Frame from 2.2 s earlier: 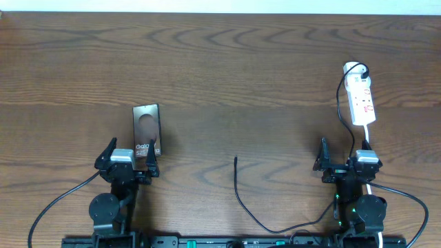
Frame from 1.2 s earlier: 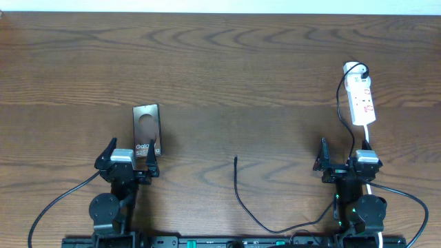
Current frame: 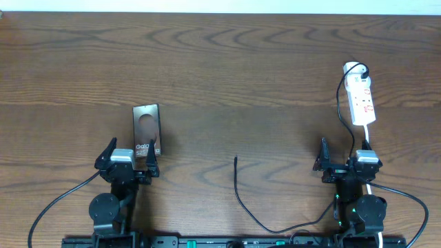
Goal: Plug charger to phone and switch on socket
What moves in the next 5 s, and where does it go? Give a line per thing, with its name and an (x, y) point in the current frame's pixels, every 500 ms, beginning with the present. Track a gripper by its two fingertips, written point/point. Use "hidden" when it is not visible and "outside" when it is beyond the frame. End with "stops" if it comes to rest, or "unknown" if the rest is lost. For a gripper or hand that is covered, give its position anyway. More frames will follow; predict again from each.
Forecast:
robot's left gripper: (118, 139)/(152, 142) (118, 139)/(152, 142) (118, 139)/(152, 142) (118, 139)/(152, 142) (116, 137)/(151, 140) (108, 95)/(144, 95) (119, 112)/(151, 108) (119, 114)/(153, 111) (119, 119)/(153, 116) (128, 134)/(159, 130) (129, 128)/(160, 124)

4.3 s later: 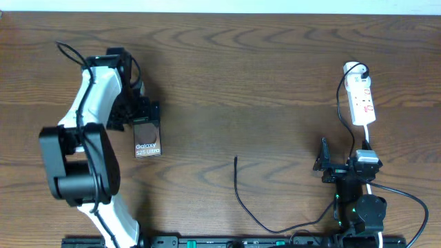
robot's left gripper: (125, 128)/(157, 124) (129, 131)/(160, 127) (135, 130)/(165, 129) stops

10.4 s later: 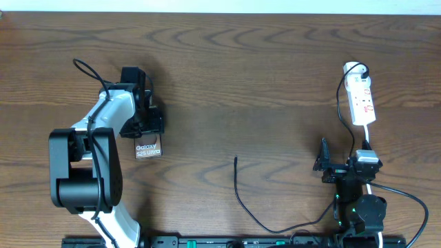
Galaxy smartphone: (147, 132) (148, 112) (189, 94) (194, 88) (199, 83) (203, 79) (203, 79) (203, 79) (203, 77) (200, 73) (200, 76)
robot's left gripper: (136, 132)/(159, 130) (138, 112)/(161, 110) (182, 101)/(194, 85) (201, 88)/(201, 61) (202, 90)/(201, 62) (202, 91)/(201, 62) (202, 91)/(201, 62) (202, 91)/(201, 62) (202, 88)/(201, 59) (199, 81)/(199, 57) (198, 85)/(199, 62)

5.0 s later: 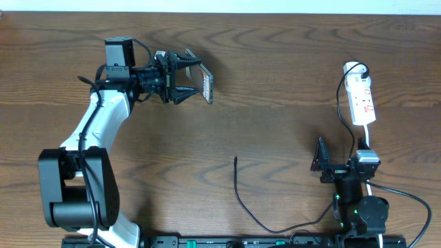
Galaxy smartphone: (200, 76) (198, 75) (194, 75) (196, 77) (214, 89) (228, 97) (235, 100) (239, 103) (243, 102) (258, 93) (265, 82)
robot's left gripper: (198, 85)/(199, 62) (196, 84)/(197, 61) (190, 85)/(193, 62) (192, 89)/(195, 66) (212, 99)/(219, 77) (223, 106)/(232, 84) (228, 109)/(236, 86) (236, 114)/(244, 91) (235, 116)/(246, 88) (242, 103)/(251, 75) (232, 96)/(240, 68)
robot's right gripper: (320, 139)/(357, 139) (291, 115)/(320, 105) (260, 99)/(268, 93) (246, 99)/(256, 98) (232, 105)/(245, 101) (232, 109)/(245, 105) (233, 107)/(242, 104) (239, 107)/(242, 106) (241, 106)/(241, 106) (265, 93)/(265, 93) (273, 79)/(273, 79)

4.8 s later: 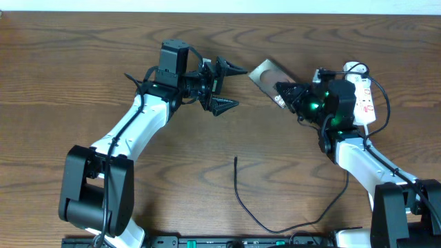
Galaxy smartphone: (273, 83) (253, 82) (240, 82) (238, 83) (236, 84) (234, 84) (232, 81) (183, 66) (165, 70) (151, 74) (151, 74)
robot's left gripper: (238, 100)/(246, 72) (219, 87)/(226, 60) (214, 81)/(220, 54) (227, 85)/(236, 58) (230, 80)/(235, 64) (232, 72)/(233, 71) (225, 70)/(226, 69) (178, 56)/(178, 55) (157, 57)/(157, 56) (152, 56)/(152, 56) (153, 57)/(153, 56)
robot's right gripper: (277, 85)/(277, 85) (258, 79)/(258, 80) (241, 85)/(241, 85) (236, 84)/(236, 85) (236, 84)/(236, 84) (235, 85)/(235, 85) (239, 69)/(229, 98) (244, 68)/(242, 87) (226, 87)/(244, 97) (220, 125)/(248, 126) (222, 149)/(254, 151)

